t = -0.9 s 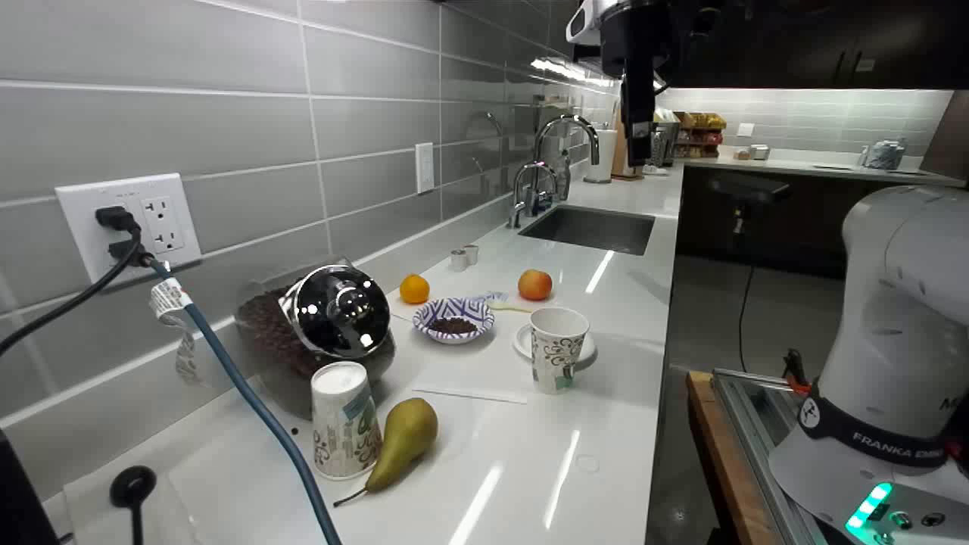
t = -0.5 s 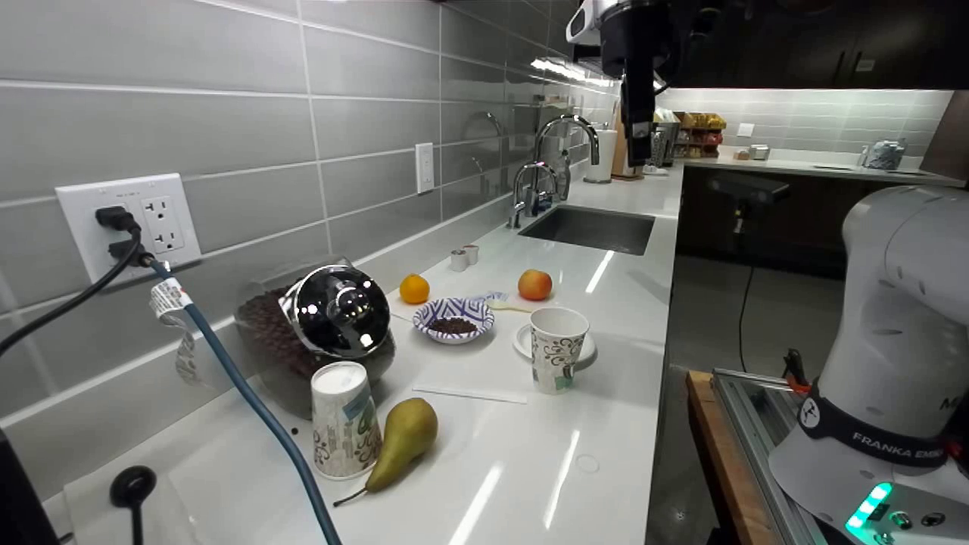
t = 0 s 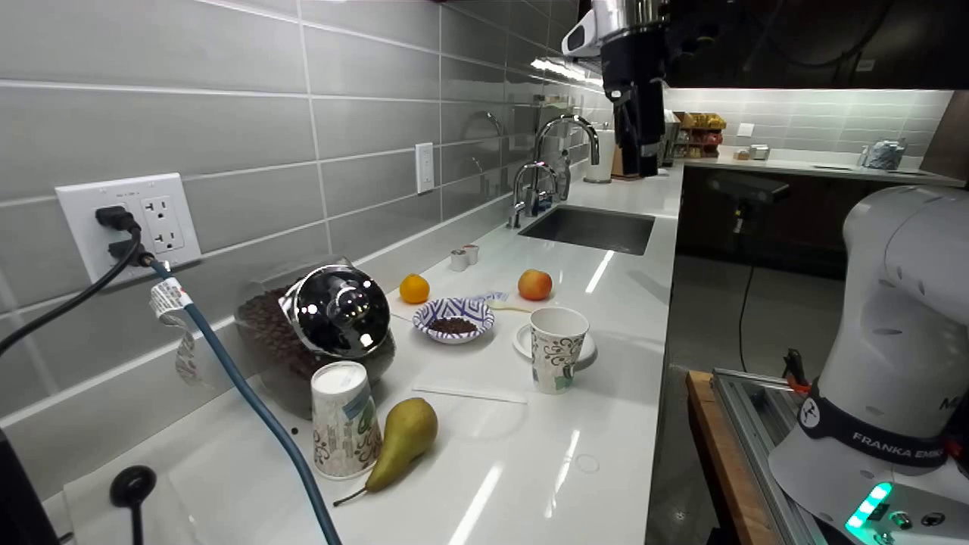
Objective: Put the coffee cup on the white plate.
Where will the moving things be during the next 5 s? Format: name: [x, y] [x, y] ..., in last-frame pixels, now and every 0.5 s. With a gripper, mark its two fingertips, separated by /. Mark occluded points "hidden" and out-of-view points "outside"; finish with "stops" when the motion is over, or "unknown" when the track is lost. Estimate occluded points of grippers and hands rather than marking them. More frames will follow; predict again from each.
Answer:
patterned paper coffee cup: [557, 350] [557, 350] [557, 350] [557, 350] [557, 350] [557, 350] [551, 350] [547, 350] [554, 312] [565, 273] [577, 268]
gripper: [631, 173]/[646, 177] [598, 217]/[615, 228] [597, 215]/[614, 226] [581, 229]/[596, 244] [562, 261]/[576, 282] [547, 291]/[554, 308] [537, 315]/[539, 321] [537, 323]/[538, 323] [542, 291]/[542, 292] [557, 243]/[557, 244] [573, 243]/[574, 244]

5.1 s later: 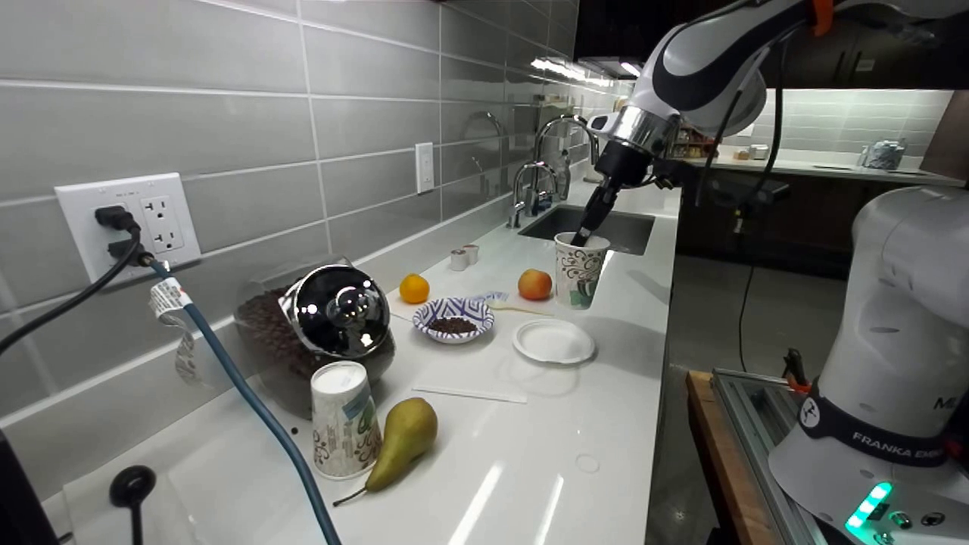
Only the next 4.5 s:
patterned paper coffee cup: [580, 269] [575, 284] [571, 298] [566, 308] [562, 311] stops
gripper: [576, 247]/[576, 248] [576, 264]/[576, 265] [569, 279]/[569, 280] [560, 284]/[560, 285] [555, 286]/[556, 286] [554, 288]/[554, 288] [553, 287]/[554, 293] [554, 272]/[560, 288] [614, 222]/[611, 249] unknown

